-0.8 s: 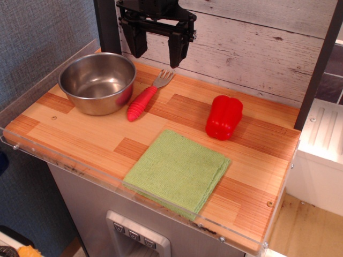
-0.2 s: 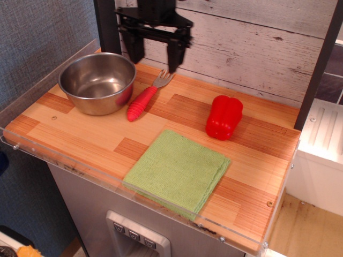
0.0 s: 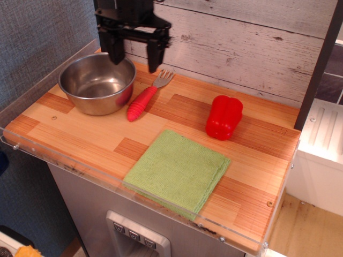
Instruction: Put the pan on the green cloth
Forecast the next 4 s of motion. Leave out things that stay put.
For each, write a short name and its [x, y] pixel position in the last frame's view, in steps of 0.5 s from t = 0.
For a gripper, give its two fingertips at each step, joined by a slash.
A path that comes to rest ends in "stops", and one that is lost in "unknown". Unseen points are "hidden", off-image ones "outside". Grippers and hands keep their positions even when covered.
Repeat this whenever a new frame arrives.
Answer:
stainless steel bowl: [98, 84] [98, 84] [99, 83] [101, 83] [93, 84] [98, 62] [129, 99] [160, 136] [168, 153]
black robot gripper: [118, 63]/[153, 72] [120, 77]/[152, 87] [123, 87]/[147, 96] [127, 88]/[136, 93] [116, 78]/[124, 82] [124, 58]/[133, 62] [154, 100]/[163, 105] [183, 142]/[192, 148] [186, 153]/[202, 164]

